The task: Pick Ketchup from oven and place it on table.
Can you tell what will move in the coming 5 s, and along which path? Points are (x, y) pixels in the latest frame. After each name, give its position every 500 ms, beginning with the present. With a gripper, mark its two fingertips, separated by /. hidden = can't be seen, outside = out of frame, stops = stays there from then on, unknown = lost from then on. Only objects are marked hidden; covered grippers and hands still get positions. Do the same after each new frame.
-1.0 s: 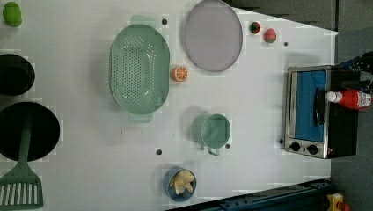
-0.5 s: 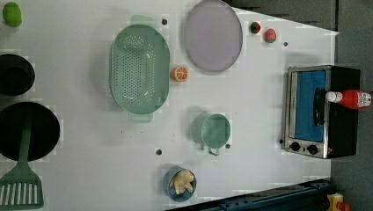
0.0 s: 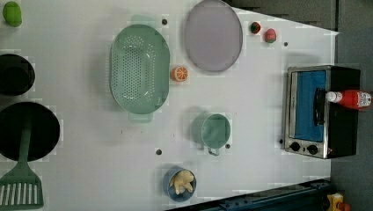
red ketchup bottle: (351, 99) (351, 99) (351, 99) (351, 99) (351, 99) hidden hidden hidden hidden hidden (253, 111)
robot gripper: outside outside outside outside (360, 89)/(358, 112) outside outside outside outside outside (258, 95)/(273, 109)

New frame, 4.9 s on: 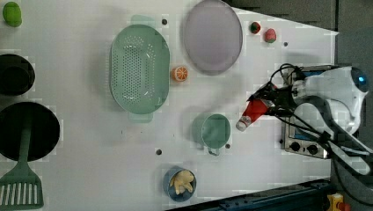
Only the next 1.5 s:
red ketchup bottle: (254, 111) (250, 111) (246, 110) (244, 110)
robot gripper: (249, 100)/(265, 112) (284, 81)/(296, 99) (318, 62)/(328, 86) (337, 51)/(345, 78)

